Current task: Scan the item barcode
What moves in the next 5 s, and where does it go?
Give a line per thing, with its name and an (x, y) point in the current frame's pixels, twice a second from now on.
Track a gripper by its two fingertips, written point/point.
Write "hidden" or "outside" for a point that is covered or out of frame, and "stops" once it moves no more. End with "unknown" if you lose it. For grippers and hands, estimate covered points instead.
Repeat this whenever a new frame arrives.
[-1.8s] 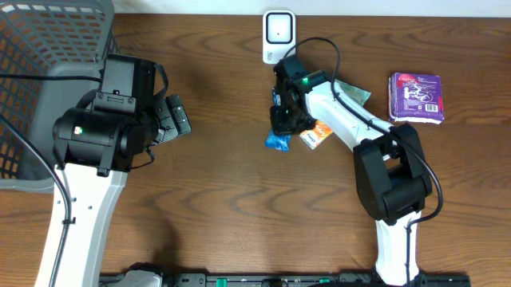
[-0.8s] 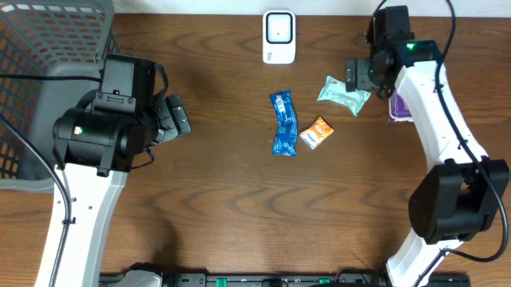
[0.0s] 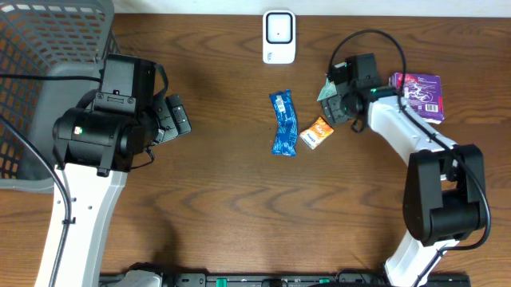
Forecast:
mint green packet: (343, 96) (342, 90) (340, 88) (335, 92) (329, 99) (327, 100) (326, 97) (324, 92) (316, 83) (316, 82) (327, 93)
right gripper: (332, 112)/(345, 86) (335, 104)/(342, 81) (335, 94)/(339, 83) (329, 93)/(333, 85) (322, 95)/(326, 89) (319, 98)/(323, 92) (320, 98)/(324, 92) (320, 97)/(323, 91) (313, 87)/(315, 82) (319, 85)/(319, 80) (345, 96)/(341, 86)

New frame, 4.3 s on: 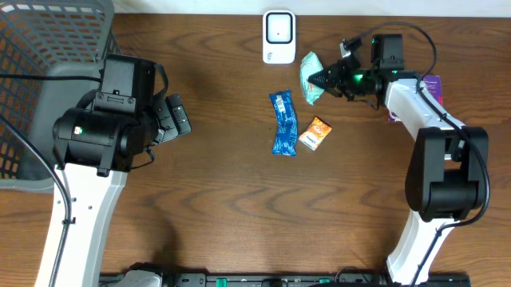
mint green packet: (311, 78) (323, 89) (334, 99) (336, 101) (335, 102) (333, 101) (315, 71) (294, 34) (285, 14) (294, 20) (318, 20)
right gripper: (309, 81)/(310, 77) (335, 92)/(332, 84) (361, 103)/(355, 90) (345, 98)/(338, 88) (340, 101)/(334, 94) (333, 100)/(331, 96) (317, 70)/(316, 66) (300, 34)/(299, 30) (291, 16)/(291, 11) (297, 23)/(296, 18) (319, 22)/(319, 16)

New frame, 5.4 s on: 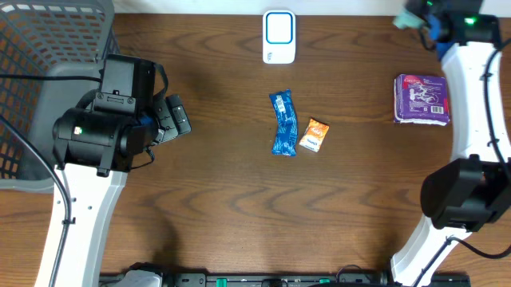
mint green packet: (408, 17) (489, 75) (497, 112) (497, 112) (497, 112) (497, 112) hidden hidden hidden (497, 112) (497, 112)
purple and red package: (422, 100) (422, 100) (422, 100) (422, 100) (422, 100) (422, 100) (425, 101) (431, 79) (426, 63) (389, 82) (362, 92)
right gripper: (409, 13)/(409, 7) (492, 73)/(489, 69) (503, 96)/(493, 77) (470, 90)/(458, 75) (445, 86)/(432, 74) (435, 93)/(427, 83) (432, 99)/(429, 93) (434, 77)/(433, 72) (416, 62)/(415, 56) (370, 82)/(370, 69) (379, 72)/(380, 56)

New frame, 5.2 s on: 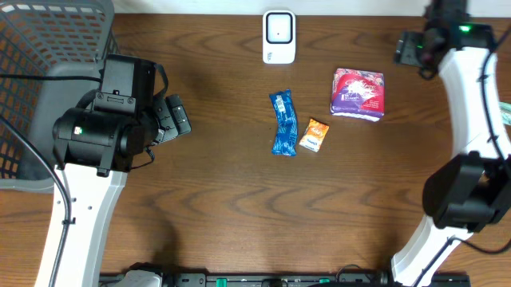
purple and red package: (358, 94) (358, 94) (356, 96) (334, 90) (297, 41) (272, 30) (317, 24) (363, 19) (426, 50) (457, 81) (464, 85)
right gripper: (398, 61)/(401, 46) (372, 89)/(366, 81) (361, 92)/(359, 88) (341, 88)/(340, 84) (307, 41)/(306, 36) (282, 31)/(281, 26) (332, 23)/(331, 18) (381, 15)/(381, 10) (439, 46)/(438, 41) (465, 75)/(463, 70) (427, 58)/(429, 46)

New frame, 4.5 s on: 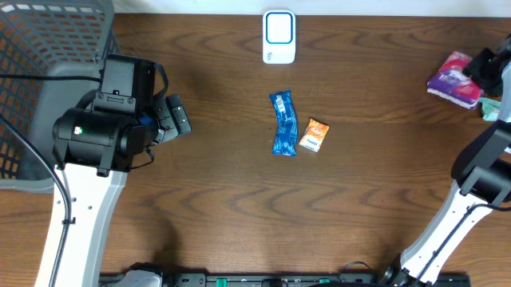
purple and red package: (457, 81) (464, 85) stops
small orange packet: (314, 135) (314, 135) (314, 135) (314, 135) (314, 135) (314, 135) (311, 134) (310, 134) (301, 133) (294, 143) (284, 150)
right gripper: (465, 75)/(463, 70) (427, 58)/(429, 46) (342, 89)/(356, 71) (309, 130)/(340, 127) (315, 135)/(335, 126) (320, 140)/(329, 125) (318, 141)/(318, 129) (316, 138)/(314, 133) (308, 135)/(307, 132) (300, 144)/(299, 141) (291, 150)/(291, 147)

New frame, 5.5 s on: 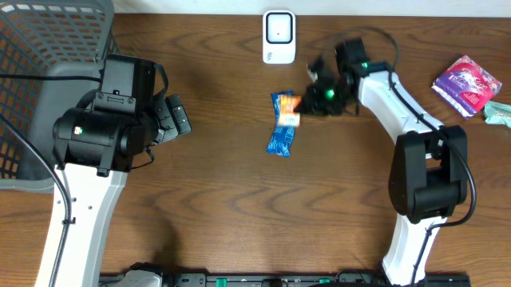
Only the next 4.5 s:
small orange packet: (289, 111) (293, 50) hidden (288, 11) (359, 27) (435, 53) hidden (498, 124) (488, 140) (491, 139)
right gripper: (295, 111)/(295, 107) (290, 39)/(292, 35) (275, 15)/(280, 13) (284, 13)/(289, 11) (351, 28)/(355, 25) (446, 65)/(450, 61) (481, 95)/(486, 91) (499, 117)/(503, 113) (493, 140)/(492, 134) (502, 133)/(489, 118)

